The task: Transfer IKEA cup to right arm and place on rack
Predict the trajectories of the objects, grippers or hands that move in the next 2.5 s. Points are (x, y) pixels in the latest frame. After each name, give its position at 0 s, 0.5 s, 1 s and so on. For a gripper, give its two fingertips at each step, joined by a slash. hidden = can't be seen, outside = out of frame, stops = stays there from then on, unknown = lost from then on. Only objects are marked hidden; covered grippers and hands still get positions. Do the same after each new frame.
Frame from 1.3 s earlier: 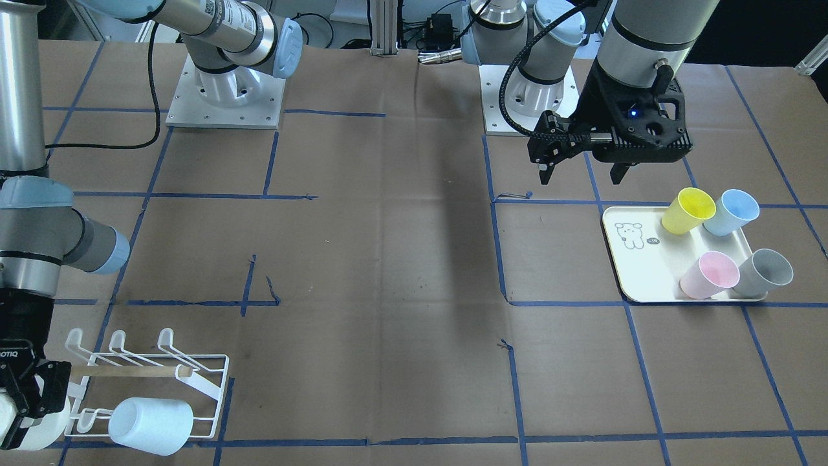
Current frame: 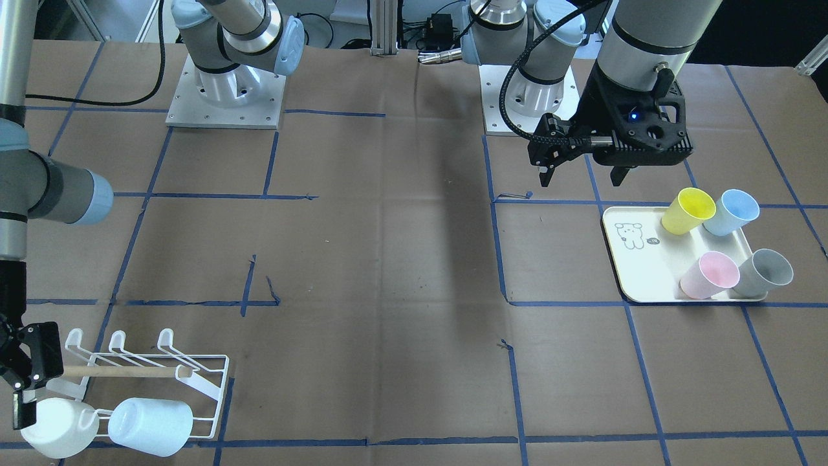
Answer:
robot's right gripper: (18, 428)/outside (84, 362)/(9, 365) (179, 259)/(111, 261) (219, 172)/(156, 171) (244, 159)/(183, 157) (242, 160)/(180, 158)

